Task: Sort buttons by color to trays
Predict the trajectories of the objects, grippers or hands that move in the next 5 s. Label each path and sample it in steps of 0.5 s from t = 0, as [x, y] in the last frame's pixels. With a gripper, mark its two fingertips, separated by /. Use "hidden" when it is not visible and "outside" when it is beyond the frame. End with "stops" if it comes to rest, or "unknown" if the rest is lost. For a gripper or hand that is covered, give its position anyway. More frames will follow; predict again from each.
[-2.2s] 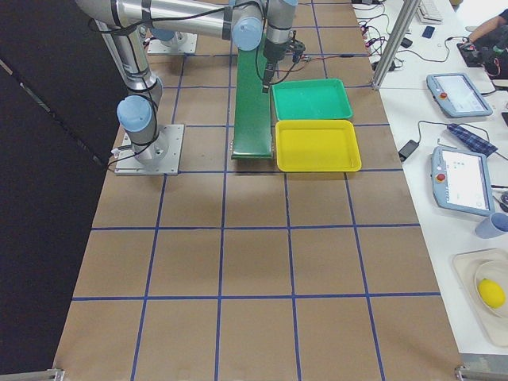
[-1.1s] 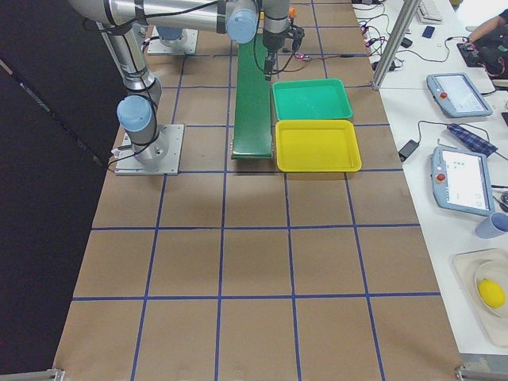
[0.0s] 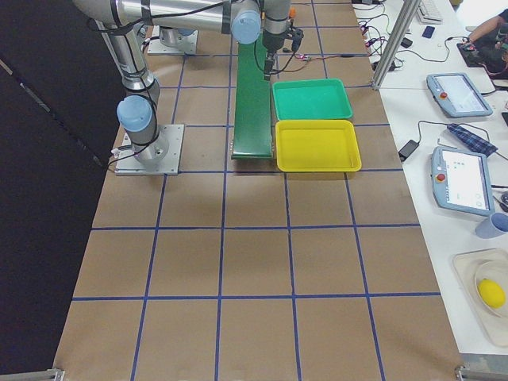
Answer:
robot's left gripper: outside/[259, 5] [256, 7]/[255, 15] [255, 10]/[254, 16] [255, 8]/[255, 12] [267, 9]/[266, 12] [271, 21]/[270, 24] [265, 31]/[263, 35] [261, 34]/[259, 38] [269, 16]/[267, 24] [269, 6]/[266, 12] [268, 4]/[262, 10]
robot's right gripper: [270, 65]/[267, 79] [270, 65]/[267, 80] [270, 65]/[266, 80] [267, 69]/[264, 83] [267, 69]/[263, 84] [266, 70]/[262, 84] [264, 70]/[261, 85] stops

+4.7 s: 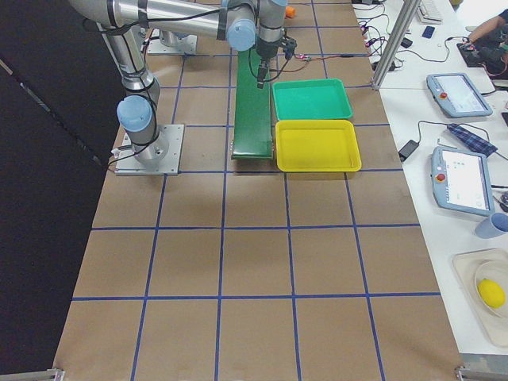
robot's left gripper: [269, 6]/[264, 11] [266, 5]/[261, 11] [264, 9]/[260, 14] [265, 9]/[260, 14] [264, 11]/[260, 16] [264, 12]/[260, 17] [262, 9]/[260, 13] [260, 11]/[260, 17] [256, 27]/[257, 34] [255, 35]/[257, 42] [260, 31]/[261, 39]

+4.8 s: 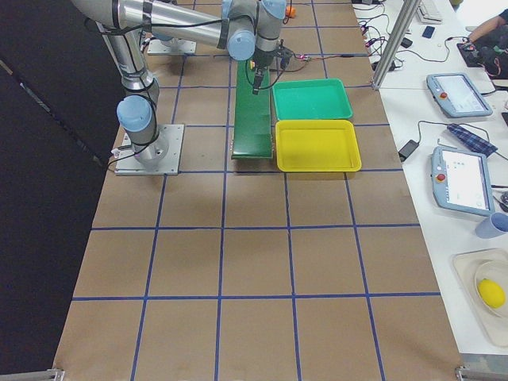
yellow push button: [258, 65] [258, 68] [258, 71] [258, 73] [258, 76] [258, 79] [258, 82] [258, 84] [258, 87] [258, 90] [258, 93]
robot's left gripper: [257, 35]/[259, 42] [264, 25]/[266, 33] [280, 4]/[280, 11] outside outside/[288, 6] [290, 6]/[286, 11] [287, 10]/[284, 14] [286, 7]/[284, 9] [286, 5]/[281, 7] [266, 22]/[259, 23] [259, 35]/[251, 36]
robot's right gripper: [258, 80]/[255, 94] [258, 80]/[255, 93] [258, 80]/[255, 93] [258, 80]/[255, 94] [258, 79]/[255, 93] [259, 79]/[256, 93] [264, 79]/[261, 92] [268, 76]/[265, 90] [272, 82]/[269, 96] [269, 75]/[269, 89] [263, 75]/[264, 89]

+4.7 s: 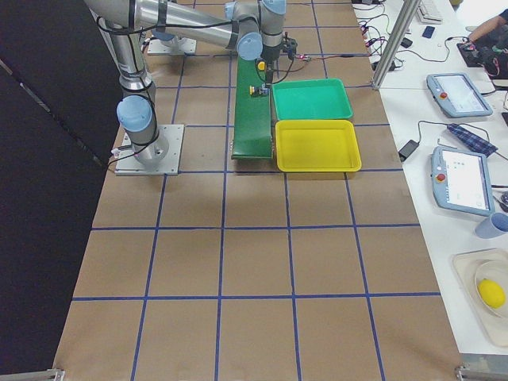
yellow push button: [258, 91] [258, 94] [258, 98] [262, 98] [270, 96] [296, 114] [327, 135] stops
yellow push button: [261, 64] hidden hidden hidden [261, 76] [261, 79] [262, 82] [262, 84] [262, 87] [262, 89] [262, 92]
robot's left gripper: [262, 27]/[254, 28] [259, 38]/[251, 40] [264, 32]/[250, 36] [268, 7]/[256, 11] outside/[271, 0] [282, 6]/[275, 10] [282, 12]/[275, 16] [281, 12]/[277, 14] [277, 7]/[272, 8] [262, 21]/[255, 21] [253, 34]/[246, 35]
robot's right gripper: [266, 73]/[266, 87] [261, 76]/[262, 90] [261, 85]/[262, 99] [263, 96]/[263, 103] [276, 94]/[276, 100] [322, 102]/[323, 109] [333, 113]/[334, 123] [309, 83]/[305, 99] [284, 75]/[271, 87] [279, 78]/[264, 88] [276, 81]/[259, 89]

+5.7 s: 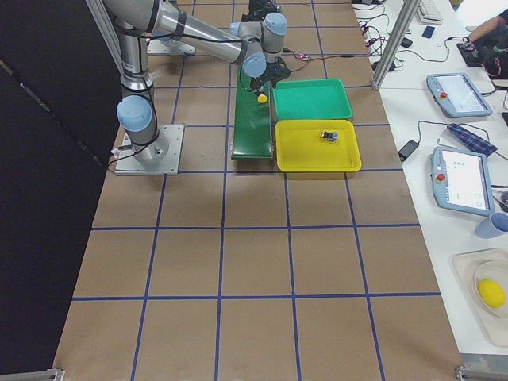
yellow push button: [262, 96] [262, 100] [271, 99] [285, 106] [310, 137] [314, 142] stops
orange cylinder: hidden hidden hidden [252, 75] [252, 78] [252, 81] [252, 83] [252, 86] [252, 89] [252, 91] [252, 94]
orange cylinder: hidden hidden hidden hidden [250, 48] [251, 50] [251, 52] [252, 54] [252, 57] [252, 59] [252, 62]
robot's left gripper: [259, 34]/[247, 37] [276, 10]/[266, 15] [282, 5]/[278, 13] [279, 5]/[280, 14] [277, 6]/[279, 14] outside/[288, 7] [277, 2]/[284, 9] [271, 10]/[278, 18] [268, 14]/[274, 21] stops
robot's right gripper: [272, 88]/[256, 95] [269, 92]/[255, 98] [267, 94]/[259, 98] [284, 97]/[277, 102] [316, 124]/[310, 131] [317, 107]/[307, 120] [294, 56]/[286, 69] [281, 45]/[277, 59] [280, 50]/[278, 64] [278, 53]/[278, 66] [278, 54]/[279, 68]

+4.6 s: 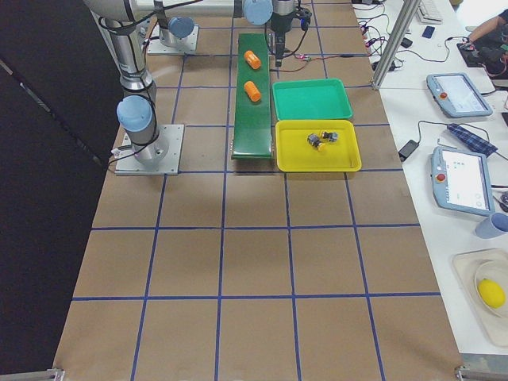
orange cylinder: [252, 91] [252, 94] [252, 98] [252, 101] [252, 104] [252, 106] [252, 109] [252, 113] [252, 117] [252, 120] [252, 123]
orange cylinder: [252, 60] [252, 62] [252, 65] [252, 68] [252, 70] [252, 73] [252, 75] [252, 78] [252, 81] [252, 85] [252, 87]
green push button: hidden hidden [260, 33] [260, 37] [261, 43] [260, 46] [260, 48] [260, 51] [260, 53] [260, 56] [260, 59]
robot's left gripper: [267, 15]/[273, 22] [268, 13]/[273, 19] [261, 22]/[262, 30] [257, 31]/[257, 40] [260, 24]/[262, 33] [270, 1]/[273, 9] outside/[279, 3] [278, 3]/[277, 10] [271, 9]/[269, 13] [268, 7]/[268, 10] [261, 17]/[261, 20]
robot's right gripper: [278, 53]/[278, 67] [278, 54]/[279, 68] [278, 56]/[279, 69] [277, 57]/[278, 71] [275, 59]/[275, 73] [276, 60]/[275, 74] [273, 63]/[273, 77] [273, 63]/[272, 77] stops

